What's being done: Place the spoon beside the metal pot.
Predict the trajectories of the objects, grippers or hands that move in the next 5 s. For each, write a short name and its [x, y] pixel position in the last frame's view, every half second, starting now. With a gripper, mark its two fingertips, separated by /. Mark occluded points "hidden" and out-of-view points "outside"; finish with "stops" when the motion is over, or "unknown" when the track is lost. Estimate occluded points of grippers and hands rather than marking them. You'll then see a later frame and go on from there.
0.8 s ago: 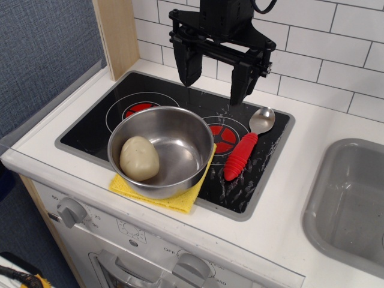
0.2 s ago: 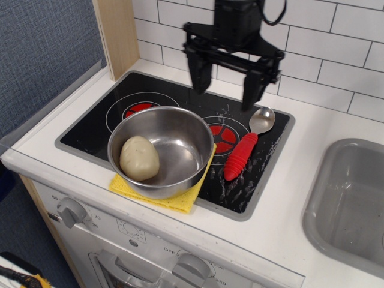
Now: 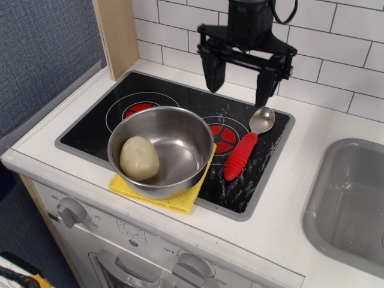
red-handled spoon: [249, 143] [249, 143] [249, 143] [252, 137] [267, 101] [190, 63] [124, 72] [105, 96] [110, 118] [110, 124] [110, 124]
black robot gripper: [213, 92]/[259, 108] [215, 121]/[259, 136] [214, 149]/[257, 163] [228, 146]/[259, 156] [249, 109]/[274, 118] [171, 72]/[194, 80] [105, 81]/[126, 89] [85, 103]/[105, 112] [87, 116]/[113, 129] [73, 83]/[108, 97] [67, 70]/[103, 84]

